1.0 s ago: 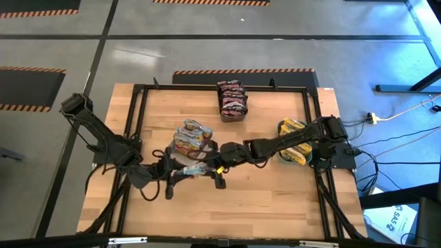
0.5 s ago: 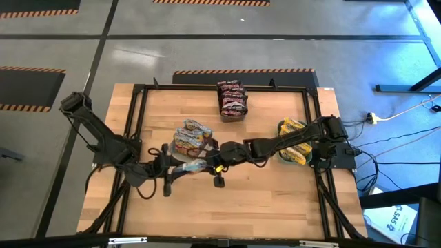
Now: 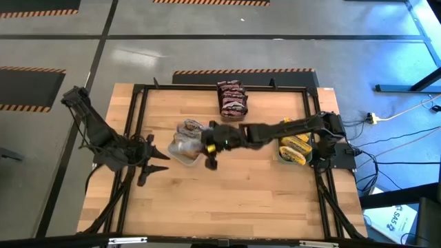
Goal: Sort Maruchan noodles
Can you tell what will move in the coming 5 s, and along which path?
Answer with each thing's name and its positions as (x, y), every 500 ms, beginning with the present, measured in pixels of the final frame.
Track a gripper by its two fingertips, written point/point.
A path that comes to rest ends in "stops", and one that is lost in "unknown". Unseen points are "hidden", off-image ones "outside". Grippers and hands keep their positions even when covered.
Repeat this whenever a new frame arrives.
robot's left gripper: (171, 161)/(170, 169) (167, 145)/(166, 154) (167, 143)/(167, 151) (167, 143)/(167, 151) (167, 143)/(167, 151) (167, 140)/(167, 149) (167, 138)/(168, 147) (168, 139)/(169, 148) (169, 141)/(170, 149) (175, 135)/(178, 142) (185, 128)/(186, 131)
robot's right gripper: (195, 152)/(195, 147) (188, 147)/(188, 144) (193, 153)/(194, 150) (196, 154)/(198, 149) (188, 156)/(190, 147) (180, 154)/(180, 149) (176, 151)/(176, 151) (176, 152)/(176, 151) (182, 147)/(182, 146) (229, 139)/(229, 138) (259, 138)/(259, 138)

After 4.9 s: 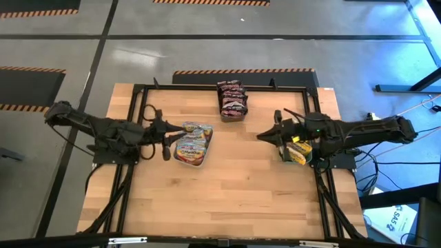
robot's left gripper: (185, 129)/(187, 134) (181, 129)/(181, 129) (174, 138)/(174, 138) (172, 132)/(172, 132) (173, 135)/(173, 136) (174, 130)/(174, 130) stops
robot's right gripper: (256, 138)/(256, 137) (269, 137)/(269, 136) (277, 138)/(277, 138) (281, 141)/(281, 141) (276, 142)/(276, 141) stops

